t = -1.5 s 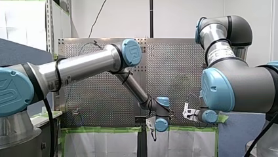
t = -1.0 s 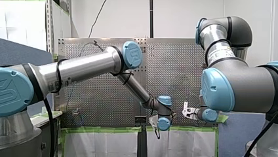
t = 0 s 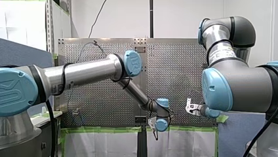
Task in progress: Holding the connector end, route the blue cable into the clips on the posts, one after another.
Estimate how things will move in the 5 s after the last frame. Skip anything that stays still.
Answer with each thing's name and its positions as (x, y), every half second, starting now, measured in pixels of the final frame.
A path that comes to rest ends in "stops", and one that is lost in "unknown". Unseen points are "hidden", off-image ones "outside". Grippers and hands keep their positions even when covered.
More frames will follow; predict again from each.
robot's left gripper: (168, 116) (168, 115) (168, 110) (164, 112) (161, 110) (160, 110) (161, 113) (165, 114) (168, 114) (169, 113) (172, 114)
robot's right gripper: (194, 110) (194, 110) (193, 108) (193, 107) (194, 104) (194, 107) stops

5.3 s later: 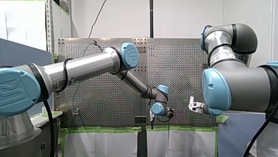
robot's left gripper: (172, 113) (172, 113) (176, 110) (175, 99) (165, 95) (159, 92) (155, 86) (148, 77) (142, 69) (136, 62) (131, 55)
robot's right gripper: (195, 108) (195, 108) (195, 108) (195, 108) (194, 108) (193, 108) (193, 109) (193, 109) (194, 109) (197, 110) (200, 105)

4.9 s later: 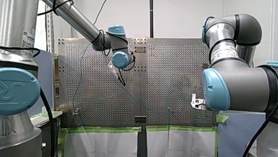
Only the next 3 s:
blue cable: (125, 89) (126, 86) (128, 84) stops
robot's left gripper: (132, 56) (128, 58) (125, 63) stops
robot's right gripper: (199, 106) (200, 96) (198, 87) stops

